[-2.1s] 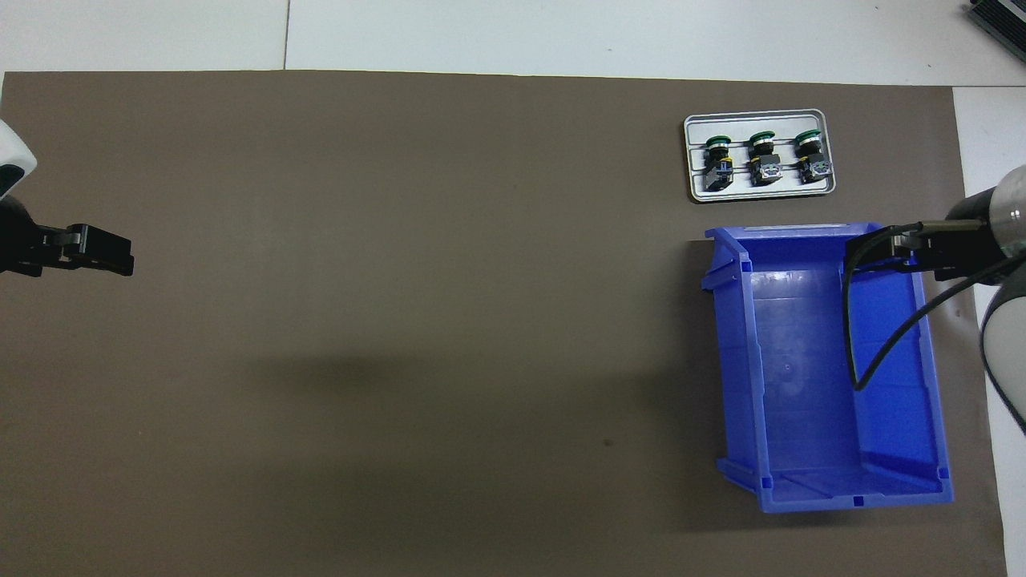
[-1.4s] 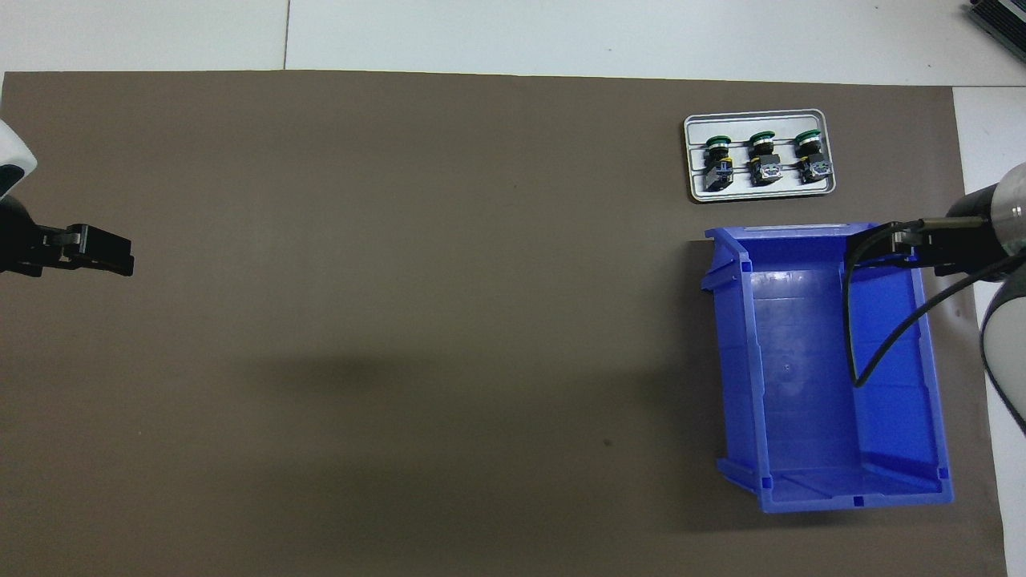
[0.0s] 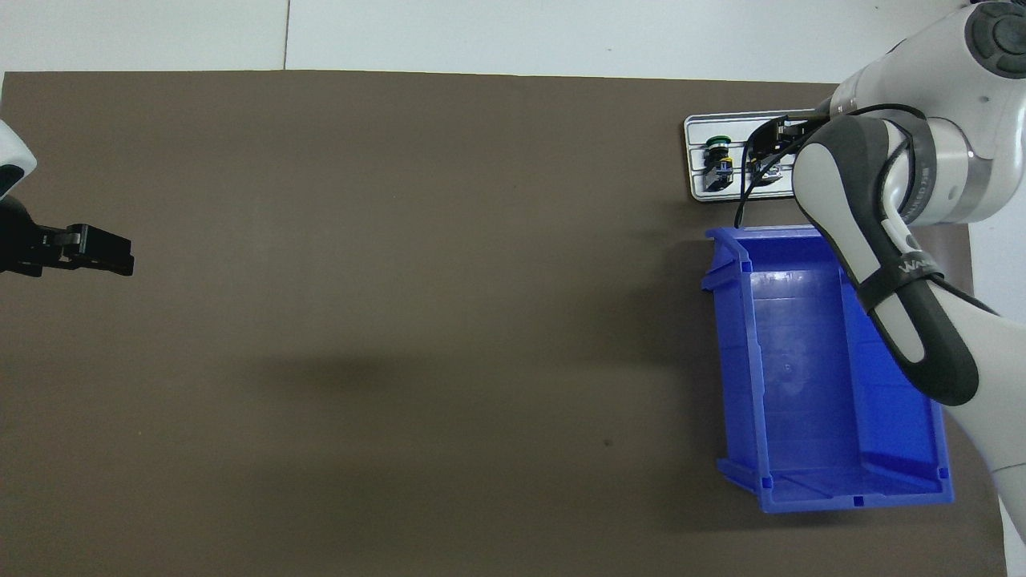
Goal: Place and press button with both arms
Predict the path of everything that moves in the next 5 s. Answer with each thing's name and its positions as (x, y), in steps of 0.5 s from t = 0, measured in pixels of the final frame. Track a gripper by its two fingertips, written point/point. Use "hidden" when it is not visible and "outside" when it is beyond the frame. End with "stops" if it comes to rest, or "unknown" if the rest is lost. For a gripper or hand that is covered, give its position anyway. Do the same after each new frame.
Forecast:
green-capped push button: (763, 157) (763, 157) (763, 157) (763, 157) (765, 147) (731, 131) (655, 167) (564, 230) (472, 294) (433, 328) (428, 341)
robot's left gripper: (122, 264)/(35, 266) (122, 264)/(35, 266) (122, 264)/(35, 266) (122, 264)/(35, 266) (122, 264)/(35, 266) (122, 264)/(35, 266) (122, 264)/(35, 266) (122, 264)/(35, 266) (122, 264)/(35, 266) (126, 264)/(39, 265) (203, 252)/(124, 239)
robot's right gripper: (820, 153)/(761, 152) (798, 155)/(746, 163) (798, 152)/(750, 160) (787, 163)/(747, 169) (773, 158)/(750, 160) (758, 149)/(734, 139) (637, 199)/(620, 178) (528, 252)/(519, 227) (443, 325)/(438, 299) (420, 339)/(417, 313) (424, 355)/(421, 330)

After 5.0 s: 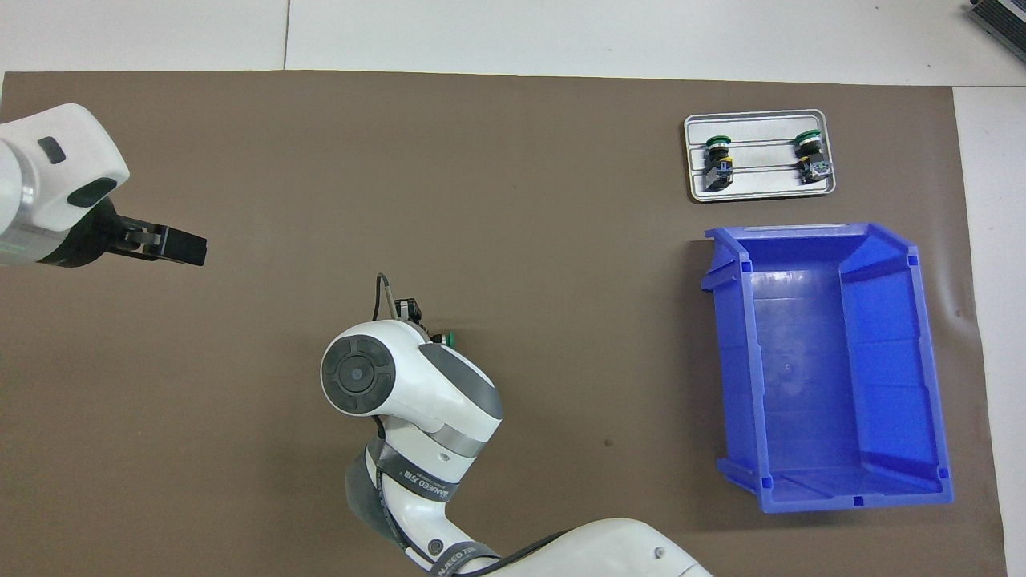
robot's left gripper: (193, 253)/(113, 241) (255, 254)/(186, 229) (328, 227)/(270, 193) (399, 267)/(363, 217) (425, 324)/(410, 267) (438, 362)/(430, 305) (444, 373)/(437, 317) (445, 381)/(438, 326) (445, 371)/(439, 333) (445, 357)/(442, 338) (427, 295)/(421, 275)
robot's right gripper: (423, 354)/(420, 330) (423, 367)/(419, 319) (464, 347)/(449, 287) (593, 328)/(556, 272) (739, 279)/(678, 239) (863, 249)/(784, 232) (889, 248)/(806, 242) (891, 248)/(806, 244) (883, 250)/(800, 246) (893, 250)/(808, 247) (893, 251)/(810, 254)

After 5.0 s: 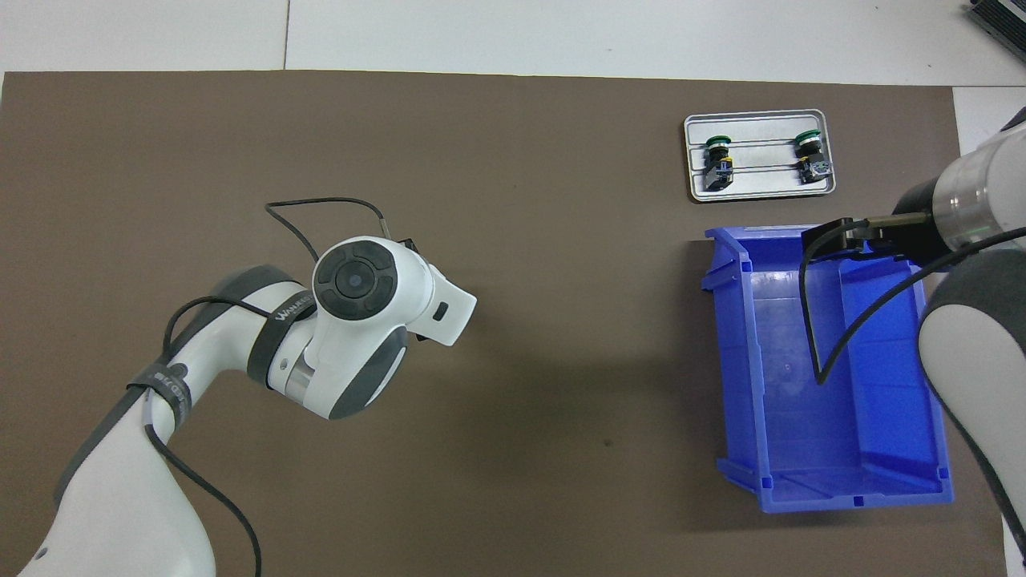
green-capped push button: hidden (329, 231) (301, 230) (302, 239) (336, 252) (365, 243) (394, 234) (405, 229) (397, 243) (407, 269) (410, 290)
robot's left gripper: (431, 301)/(426, 282) (375, 242)/(365, 223) (303, 220)/(295, 202) (302, 239)/(293, 222) (357, 249)/(344, 234) (422, 257)/(408, 244) (418, 232)/(404, 221) (421, 214)/(407, 202) (407, 237)/(394, 223) (418, 266)/(406, 251) (423, 286)/(412, 271)
robot's right gripper: (893, 251)/(810, 254) (903, 259)/(819, 261) (931, 258)/(846, 257) (922, 258)/(838, 258) stops

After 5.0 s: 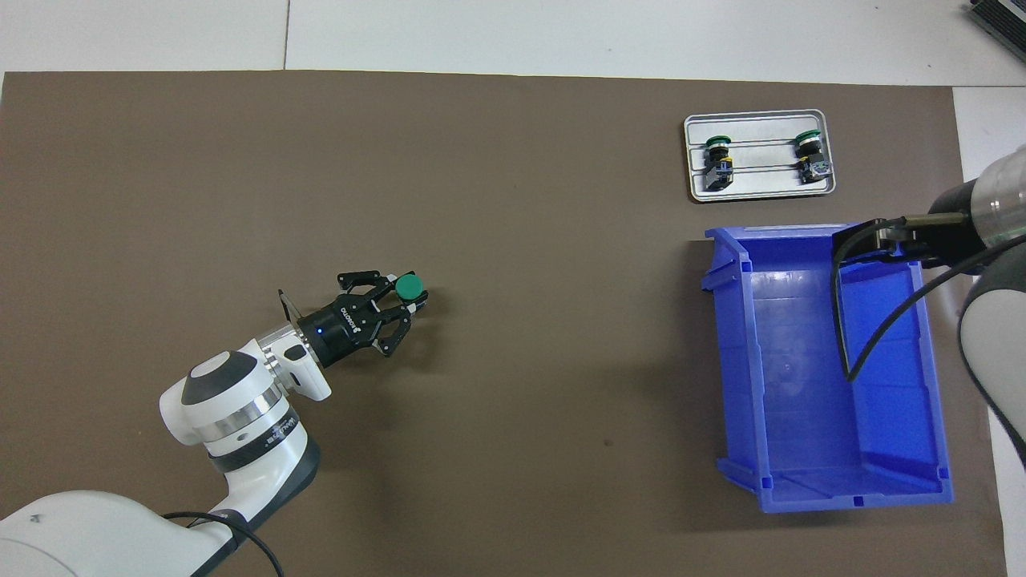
green-capped push button: (410, 292) (406, 305) (404, 306) (402, 306) (397, 305) (393, 307) stops
robot's left gripper: (423, 288)/(412, 272) (417, 303)/(407, 286) (416, 304)/(406, 288) (416, 305)/(405, 288) (417, 318)/(395, 285) (419, 340)/(389, 295) (423, 333)/(392, 287) (429, 332)/(398, 285) (436, 338)/(406, 290) (430, 335)/(400, 288) (420, 329)/(389, 284)

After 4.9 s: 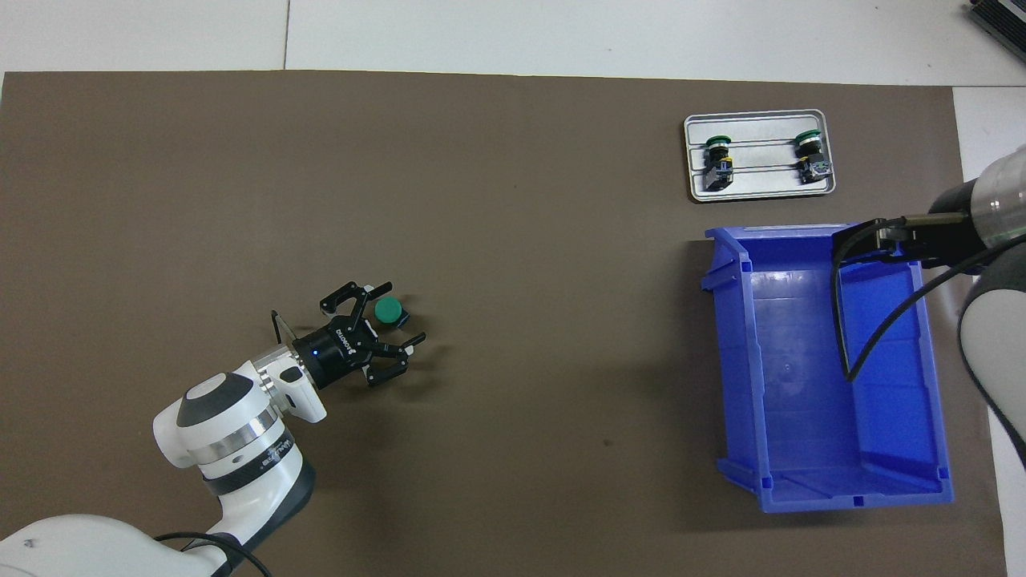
robot's left gripper: (421, 330)/(390, 284) (407, 320)/(374, 276) (392, 300)/(354, 256) (375, 232)/(333, 198) (345, 165)/(306, 143) (277, 67)/(249, 66) outside/(184, 20) (246, 54)/(206, 66) (277, 143)/(210, 126) (255, 182)/(177, 165) (191, 181)/(108, 170)

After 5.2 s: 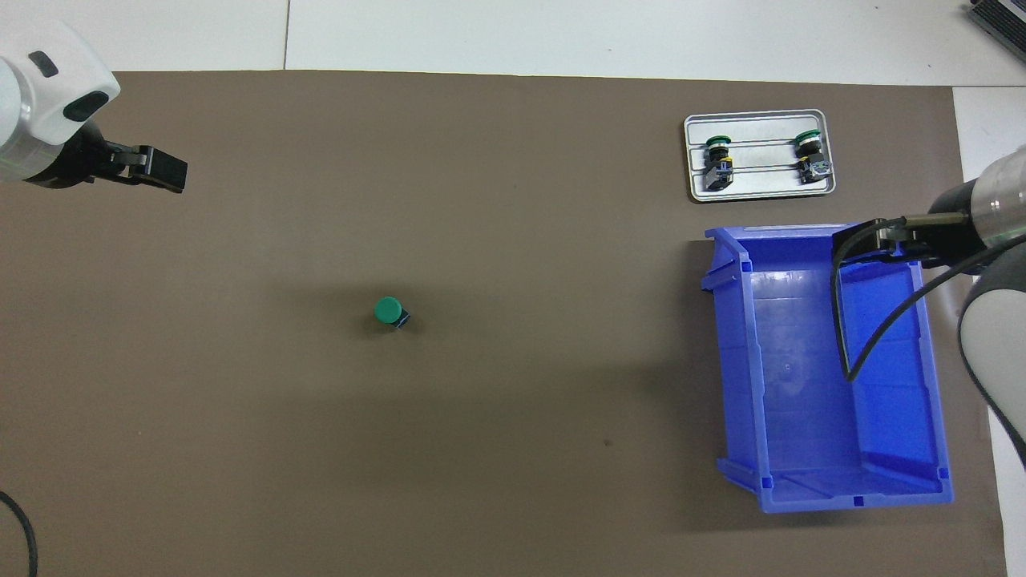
robot's left gripper: (173, 181)/(89, 172) (135, 191)/(49, 187) (122, 190)/(33, 186) (140, 190)/(50, 182) (153, 215)/(65, 207) (173, 247)/(94, 243) (178, 243)/(100, 241) (166, 240)/(88, 240) (151, 241)/(73, 243) stops

